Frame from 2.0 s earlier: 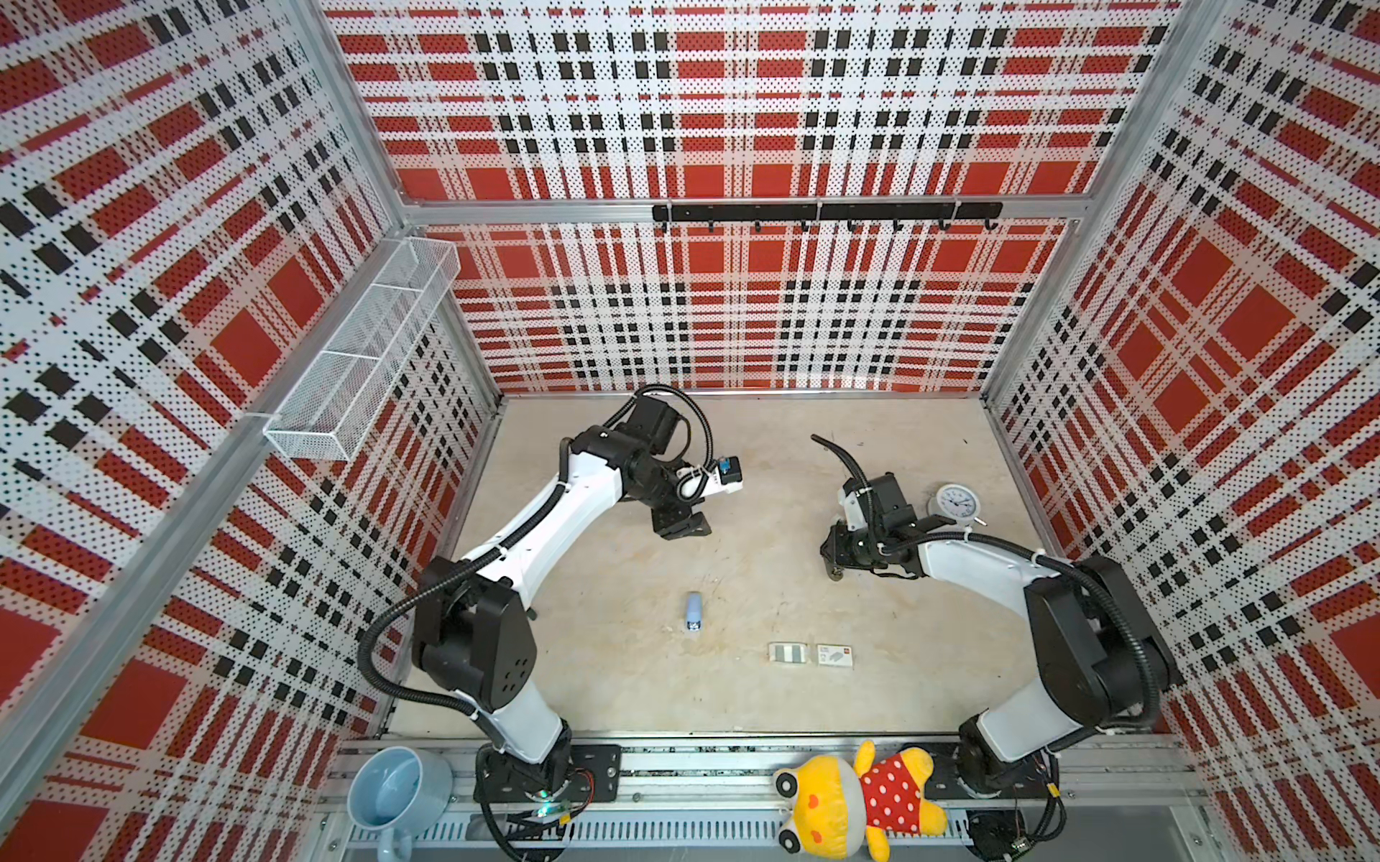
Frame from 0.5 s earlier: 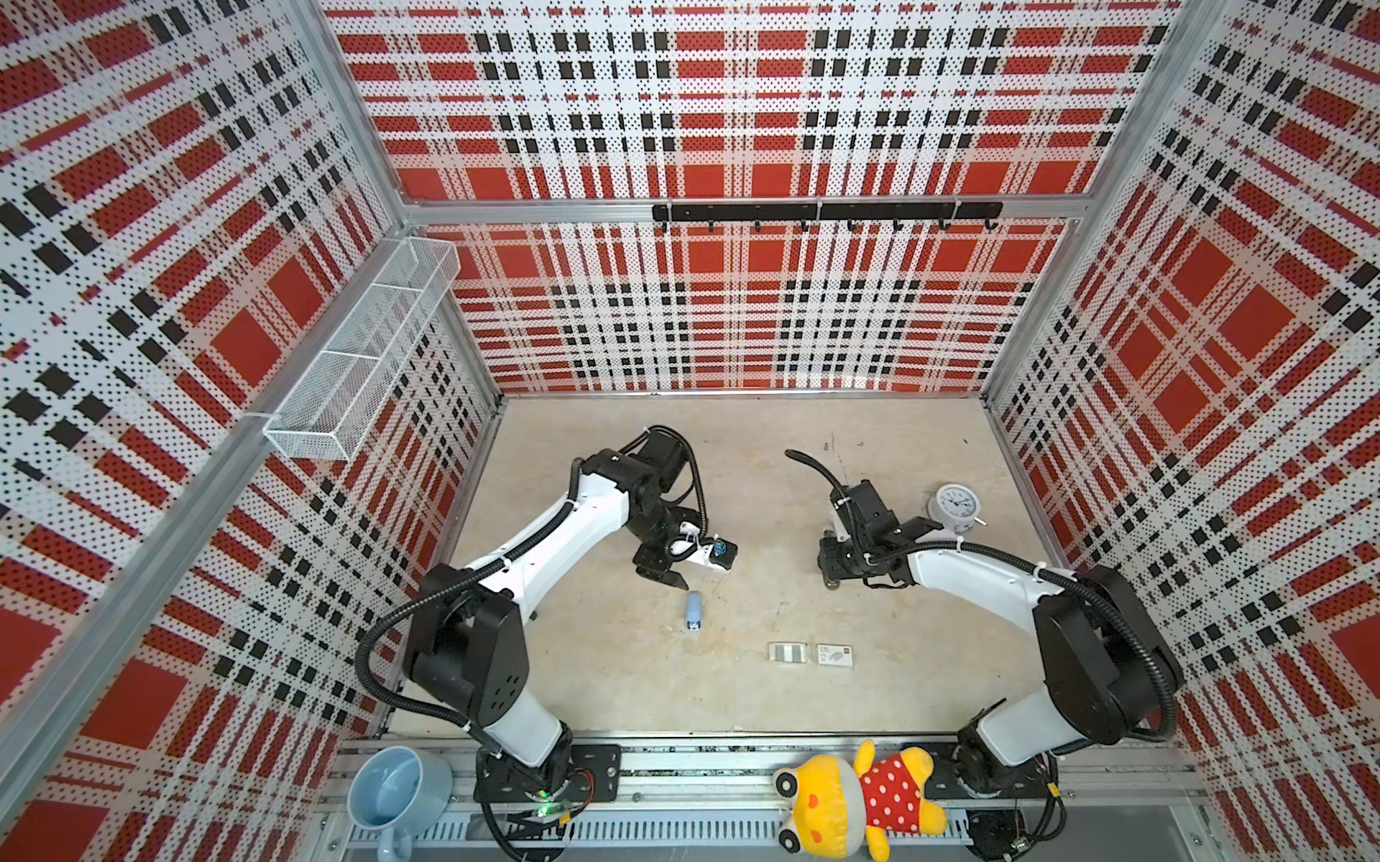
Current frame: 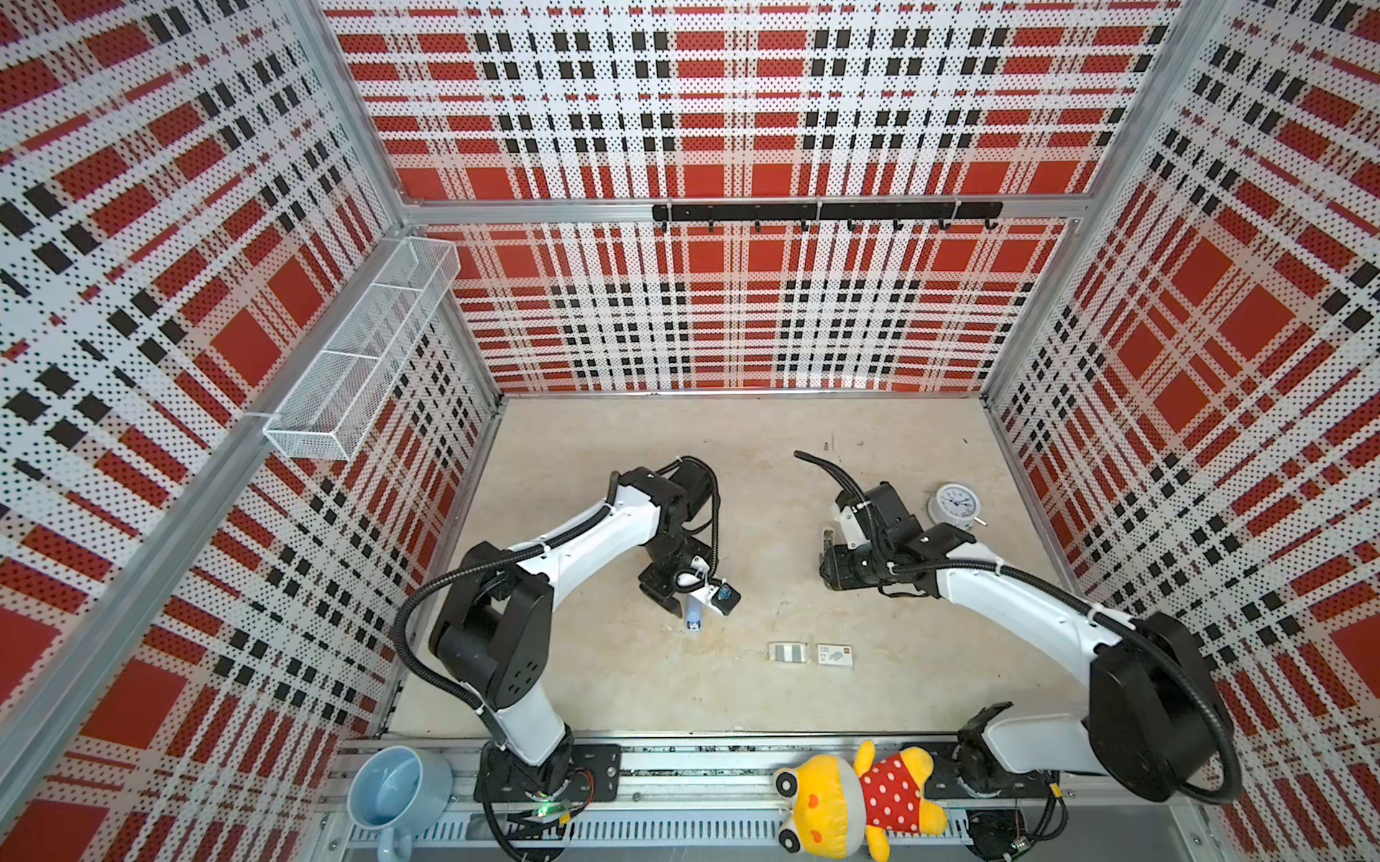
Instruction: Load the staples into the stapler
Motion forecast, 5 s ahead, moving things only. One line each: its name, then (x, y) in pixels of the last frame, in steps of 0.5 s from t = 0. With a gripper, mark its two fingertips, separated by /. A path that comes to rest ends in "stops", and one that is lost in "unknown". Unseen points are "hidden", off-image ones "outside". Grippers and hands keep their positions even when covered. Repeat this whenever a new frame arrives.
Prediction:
light blue stapler: (694, 612) (694, 612) (694, 612) (694, 612) (710, 598) (725, 583) (746, 570) (762, 563) (768, 561) stops
robot's left gripper: (705, 587)/(678, 614) (707, 597)/(679, 620) (700, 609)/(682, 623) (703, 606)/(683, 621) (702, 610)/(691, 619) (719, 590)/(710, 602) (749, 564)/(745, 578) (760, 559)/(758, 574) (768, 555)/(766, 570) (773, 549)/(772, 564) (789, 542)/(789, 557)
robot's right gripper: (821, 572)/(840, 570) (834, 576)/(854, 575) (845, 590)/(864, 590) (847, 589)/(866, 590) (843, 586)/(861, 587) (827, 585)/(843, 586) (793, 575)/(803, 577) (782, 569)/(788, 571) (778, 571)/(781, 572) stops

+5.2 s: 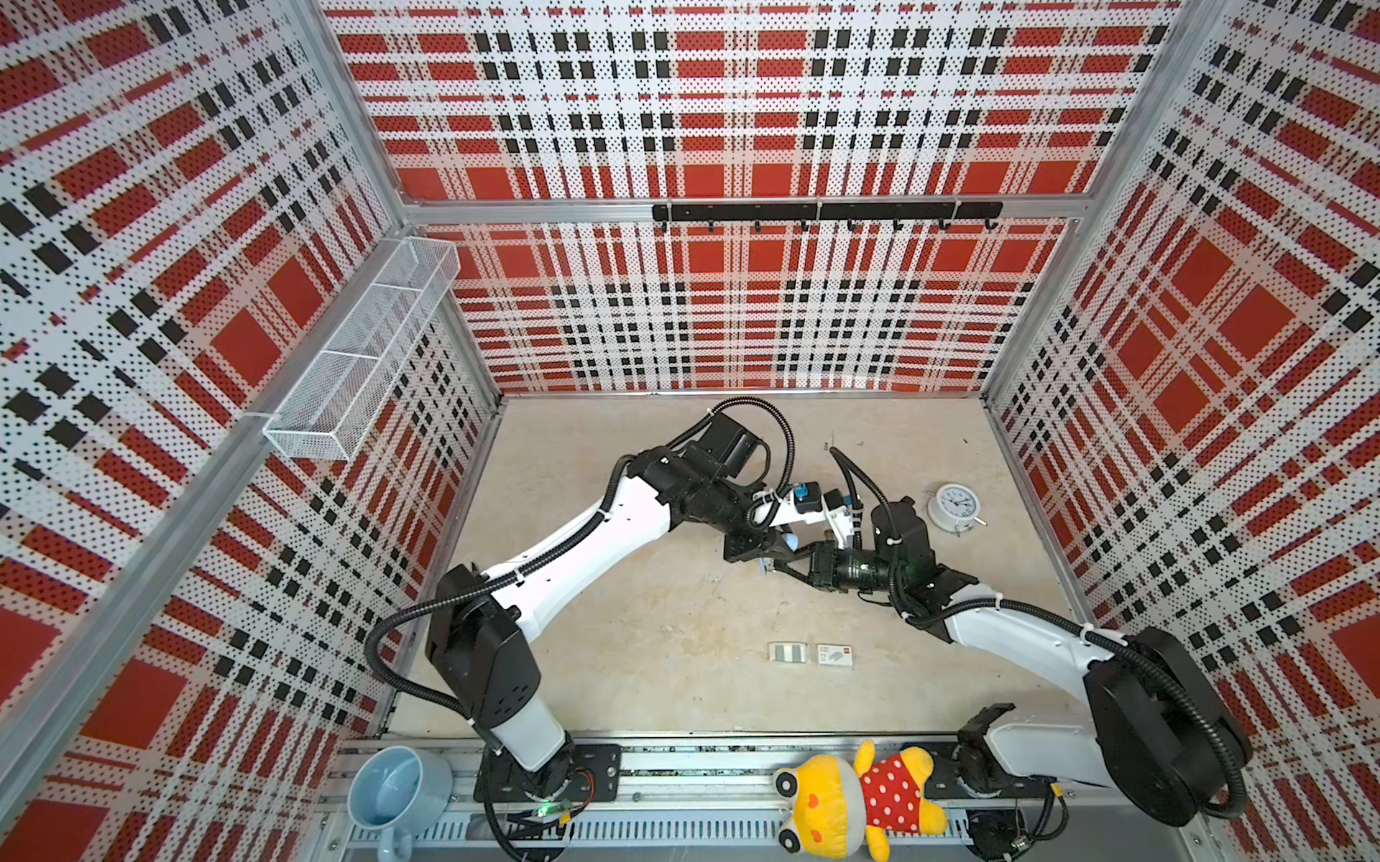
robot's left gripper: (791, 541)/(791, 557) (788, 528)/(790, 541) (800, 533)/(801, 543) (806, 540)/(806, 548) (808, 539)/(808, 545) (804, 526)/(805, 545) (728, 458)/(746, 479) (660, 426)/(690, 438) (662, 437)/(691, 448) (662, 440)/(691, 450) (642, 436)/(673, 441)
robot's right gripper: (775, 564)/(778, 565) (797, 584)/(805, 582) (793, 567)/(801, 563) (782, 567)/(789, 562) (779, 562)/(782, 559) (780, 558)/(785, 555) (781, 554)/(788, 553) (779, 544)/(789, 545) (762, 550)/(773, 550) (767, 564)/(778, 564) (767, 566)/(781, 567)

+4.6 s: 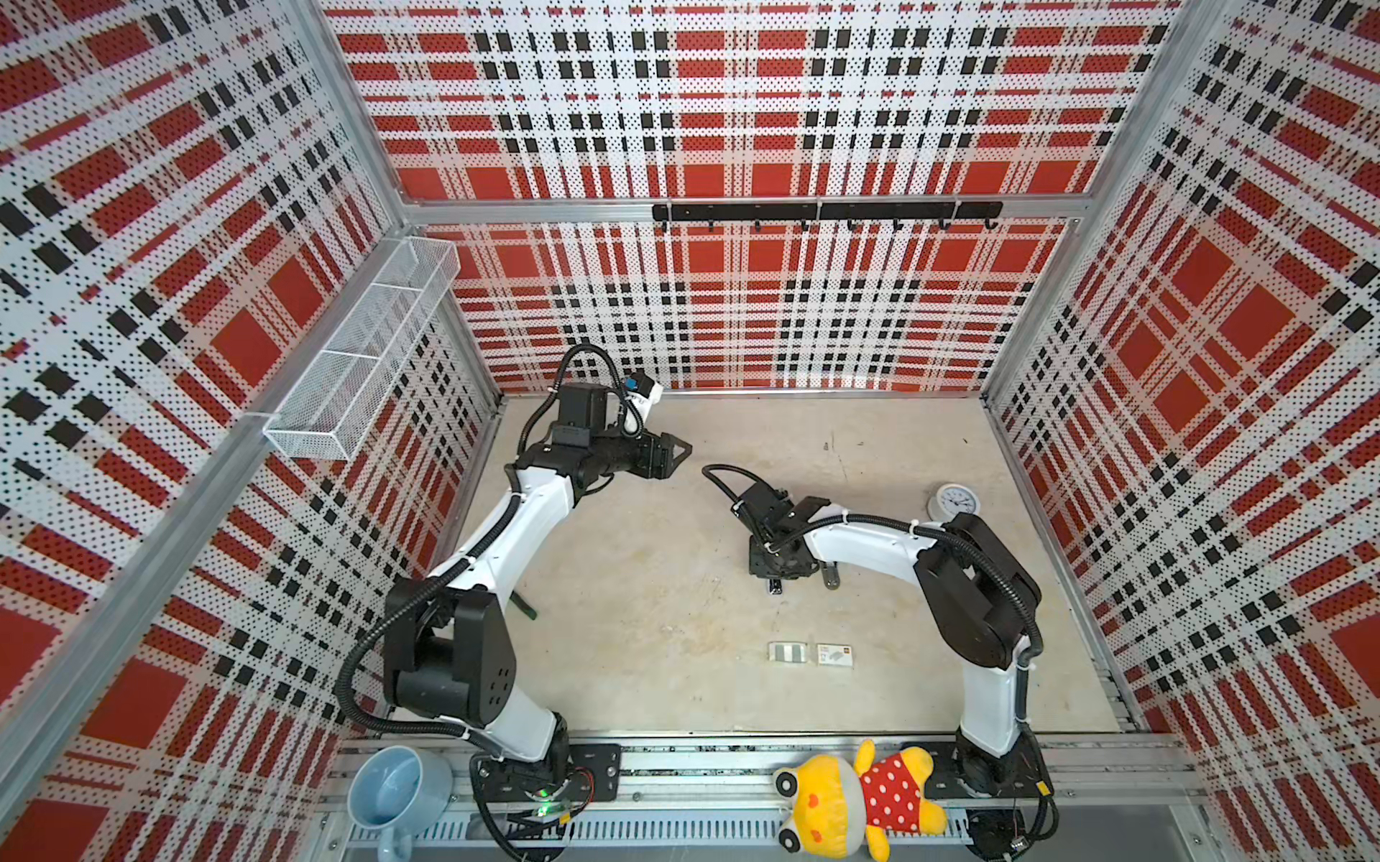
robot's right gripper: (767, 565)/(778, 566) (767, 567)/(781, 567) (769, 560)/(785, 560) (784, 610)/(797, 610) (777, 633)/(787, 633) (776, 642)/(786, 643) (774, 645)/(784, 646) stops

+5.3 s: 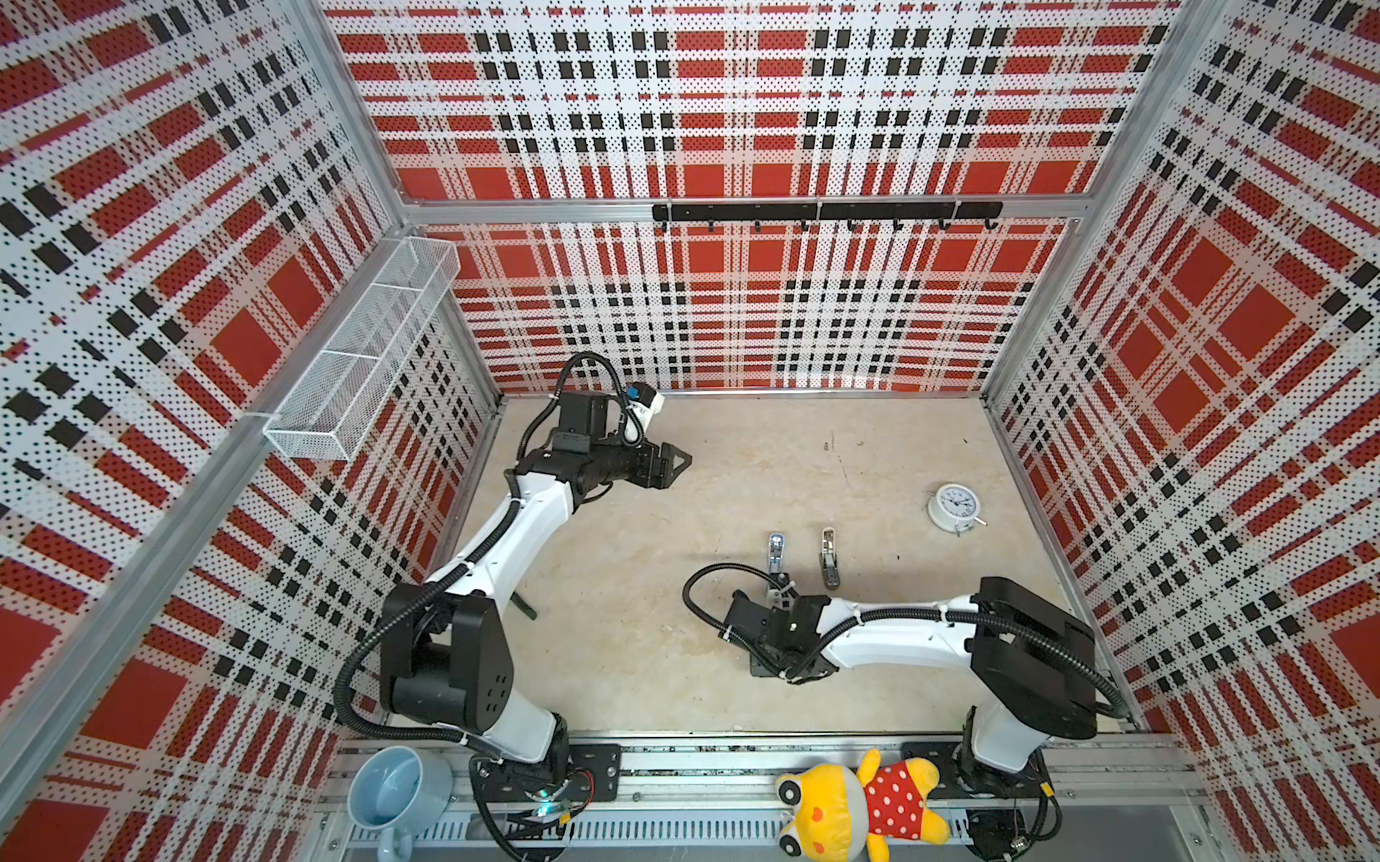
robot's right gripper: (772, 654)/(781, 653) (773, 653)/(779, 653) (777, 650)/(782, 650) (778, 645)/(783, 644) (779, 625)/(784, 625) (792, 588)/(796, 587) (819, 558)/(824, 558) stops

